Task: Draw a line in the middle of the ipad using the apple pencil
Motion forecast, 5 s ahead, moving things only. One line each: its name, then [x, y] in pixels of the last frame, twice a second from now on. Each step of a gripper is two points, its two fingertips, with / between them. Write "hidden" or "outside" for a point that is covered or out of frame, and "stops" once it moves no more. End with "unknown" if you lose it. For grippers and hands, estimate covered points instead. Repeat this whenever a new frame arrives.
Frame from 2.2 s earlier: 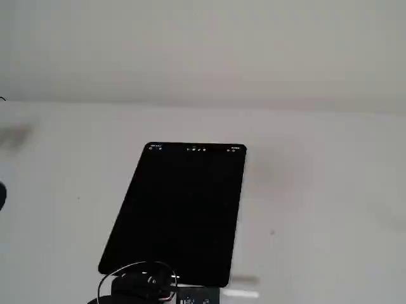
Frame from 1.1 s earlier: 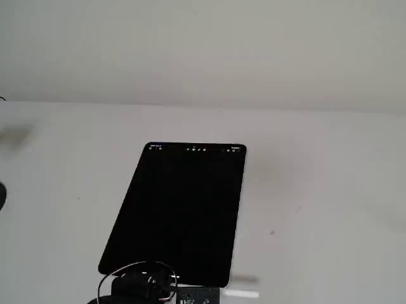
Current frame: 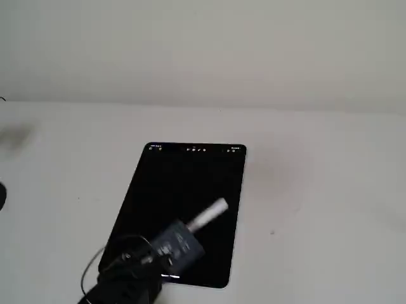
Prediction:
white Apple Pencil: [185, 231] [161, 172] [160, 148] [166, 145] [167, 144] [169, 144] [166, 153] [164, 162] [161, 173] [158, 184] [159, 184]
black robot gripper: [161, 251]/[157, 246] [156, 199]/[150, 196] [163, 174]/[156, 174] [172, 169]/[165, 169] [174, 167]/[167, 168] [176, 166]/[169, 167] [175, 175]/[168, 176] [173, 184]/[166, 185] [170, 195]/[163, 196] [167, 207]/[160, 208] [167, 207]/[160, 208]

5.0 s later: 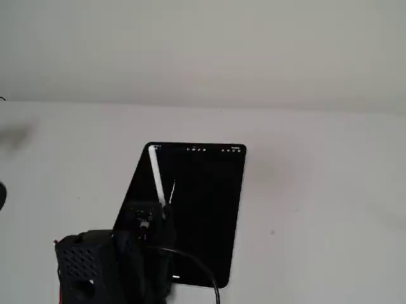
white Apple Pencil: [159, 184] [158, 184] [136, 96] [179, 148] [177, 236] [187, 274] [189, 287] stops
black robot gripper: [167, 207]/[160, 208] [167, 206]/[159, 208] [144, 130]/[135, 131] [149, 166]/[145, 160] [130, 244]/[129, 236] [144, 279]/[143, 271] [147, 291]/[147, 283] stops

